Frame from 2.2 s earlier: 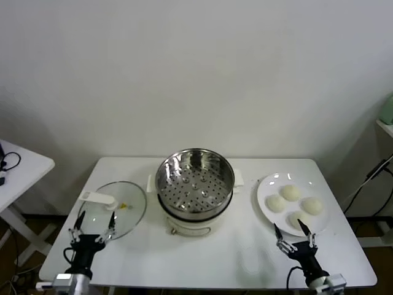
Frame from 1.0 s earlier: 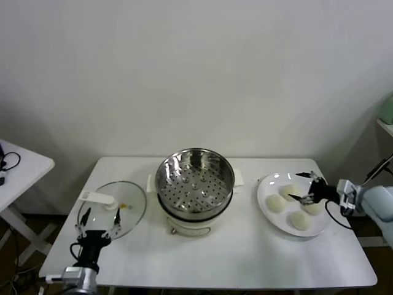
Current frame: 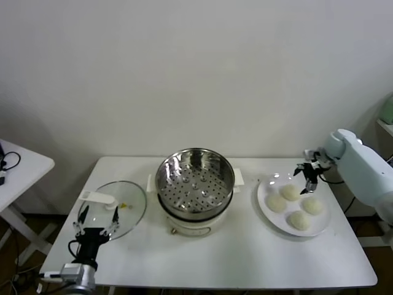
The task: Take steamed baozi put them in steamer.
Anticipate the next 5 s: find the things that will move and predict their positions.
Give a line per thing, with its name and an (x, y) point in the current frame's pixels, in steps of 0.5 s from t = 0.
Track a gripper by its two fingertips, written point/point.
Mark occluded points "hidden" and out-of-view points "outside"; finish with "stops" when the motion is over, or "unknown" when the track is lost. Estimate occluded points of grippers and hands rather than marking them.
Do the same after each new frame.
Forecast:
white steamed baozi: (290, 193) (290, 193) (290, 193) (290, 192) (289, 191) (286, 173) (257, 150) (226, 152) (196, 161) (198, 166) (198, 170)
robot's left gripper: (88, 206)/(117, 206) (88, 207)/(116, 208) (87, 210)/(116, 210) (86, 212)/(115, 212) (86, 214)/(114, 213) (85, 216)/(114, 215) (86, 213)/(114, 213) (86, 213)/(114, 213) (85, 214)/(114, 214) stops
robot's right gripper: (294, 178)/(300, 197) (290, 184)/(297, 202) (289, 184)/(296, 202) (289, 187)/(295, 202) (289, 184)/(294, 198) (282, 163)/(289, 177) (244, 141)/(257, 153) (204, 149)/(221, 156) (188, 160)/(206, 164) (191, 167)/(207, 171) (187, 170)/(208, 174)

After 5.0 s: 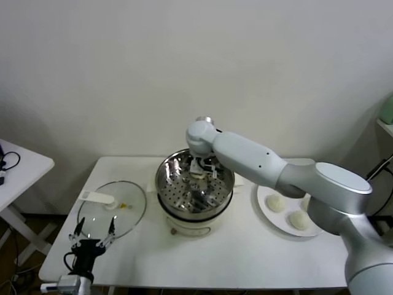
white steamed baozi: (276, 203) (276, 203) (276, 203) (276, 203) (276, 203) (276, 203) (275, 203) (275, 200) (274, 192) (241, 176) (208, 161)
robot's right gripper: (187, 170)/(208, 174) (194, 158)/(216, 163) (235, 146)/(250, 164) (266, 167)/(275, 187) (274, 188)/(281, 208) (275, 193)/(281, 212) (275, 194)/(280, 213) (275, 197)/(279, 212) (272, 182)/(274, 198) (250, 146)/(251, 162) (207, 144)/(209, 160)

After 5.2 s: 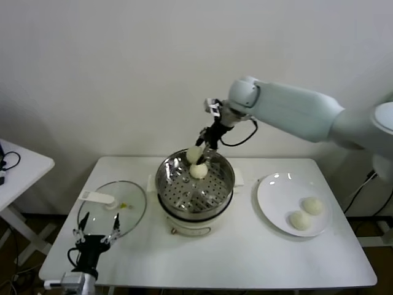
white steamed baozi: (195, 155) (181, 173) (180, 180) (180, 183) stops
robot's left gripper: (88, 212)/(117, 213) (86, 214)/(115, 214) (84, 216)/(114, 216) (85, 217)/(114, 217) (85, 218)/(114, 217) (85, 216)/(114, 216) (89, 214)/(118, 214) (90, 217)/(118, 217) (89, 219)/(117, 219) stops
robot's right gripper: (192, 152)/(194, 168) (179, 169)/(181, 185) (180, 175)/(183, 191) (179, 177)/(182, 193) (177, 176)/(182, 195) (191, 165)/(198, 184) (245, 154)/(255, 175) (289, 183)/(299, 205) (302, 205)/(310, 227) (299, 210)/(307, 231) (297, 211)/(305, 232)

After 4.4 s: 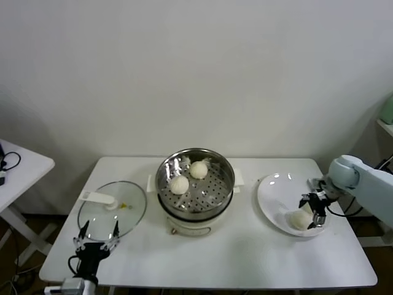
white steamed baozi: (300, 220) (299, 220) (296, 214) (279, 189) (262, 163) (233, 161) (208, 174) (203, 188) (198, 200) stops
robot's right gripper: (300, 209)/(308, 230) (297, 211)/(305, 232) (296, 212)/(303, 231) (290, 202)/(298, 220) (260, 157)/(275, 173) (218, 154)/(240, 161) (191, 178)/(214, 179) (191, 193)/(213, 189) (187, 203)/(208, 198) (186, 206)/(208, 201) (185, 201)/(209, 197)

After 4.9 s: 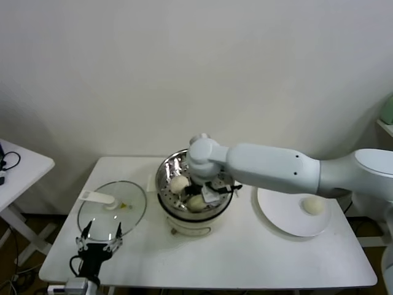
white steamed baozi: (313, 206) (313, 206) (313, 206) (313, 206) (313, 206) (313, 206) (313, 206) (312, 204) (304, 189) (273, 159) (236, 152)
robot's left gripper: (91, 221)/(120, 222) (90, 221)/(119, 223) (92, 216)/(120, 217) (94, 214)/(122, 215) (93, 214)/(121, 216) (93, 217)/(122, 218) (93, 218)/(122, 219) (94, 218)/(123, 219) (95, 217)/(124, 218) (102, 210)/(130, 212) (109, 202)/(138, 205)
robot's right gripper: (185, 203)/(209, 198) (191, 185)/(215, 183) (232, 160)/(254, 173) (290, 168)/(303, 189) (315, 185)/(326, 206) (313, 193)/(323, 213) (310, 197)/(320, 216) (309, 199)/(317, 216) (307, 190)/(312, 206) (275, 151)/(277, 167) (229, 141)/(231, 158)

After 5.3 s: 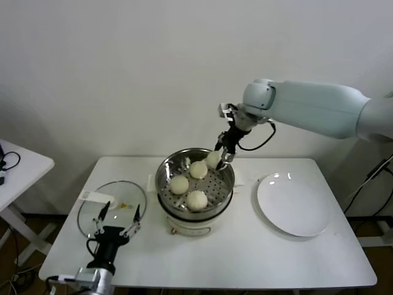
white steamed baozi: (216, 160) (213, 174) (215, 180) (215, 182) stops
robot's left gripper: (110, 201)/(139, 204) (108, 203)/(137, 206) (108, 204)/(137, 207) (108, 204)/(137, 206) (108, 204)/(137, 207) (109, 203)/(137, 206) (106, 201)/(135, 203) (106, 199)/(135, 201) (101, 200)/(130, 201) (97, 201)/(127, 202) (95, 202)/(125, 203)
robot's right gripper: (216, 153)/(218, 170) (212, 168)/(214, 184) (213, 174)/(215, 191) (214, 176)/(216, 193) (212, 175)/(215, 194) (209, 166)/(212, 186) (219, 153)/(220, 174) (238, 143)/(232, 164) (254, 143)/(239, 162) (277, 166)/(256, 177) (285, 196)/(261, 203)

